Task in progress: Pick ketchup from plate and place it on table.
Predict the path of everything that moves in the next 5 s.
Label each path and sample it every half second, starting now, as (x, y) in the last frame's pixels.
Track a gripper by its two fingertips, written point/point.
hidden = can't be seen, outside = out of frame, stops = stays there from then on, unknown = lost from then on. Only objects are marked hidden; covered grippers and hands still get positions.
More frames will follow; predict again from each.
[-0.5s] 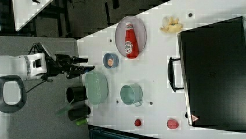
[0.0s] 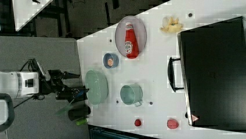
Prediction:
red ketchup bottle: (131, 43) (131, 43) (131, 43) (131, 42) (132, 42) (131, 41) (125, 43) (120, 44) (113, 47) (104, 51) (126, 67)
robot gripper: (89, 89)/(80, 76) (107, 77)/(99, 68) (125, 65)/(119, 61) (134, 55)/(128, 53) (136, 47)/(131, 44) (137, 40)/(132, 38) (132, 41)/(126, 38) (126, 42)/(121, 39) (120, 45)/(114, 42) (112, 52)/(105, 52) (133, 68)/(127, 67)

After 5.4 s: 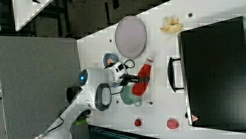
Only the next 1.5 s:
red ketchup bottle: (143, 78) (145, 79) (148, 80) (149, 81)
robot gripper: (149, 79)/(144, 78) (142, 72)/(134, 69) (135, 65)/(124, 60) (111, 58)/(100, 49)

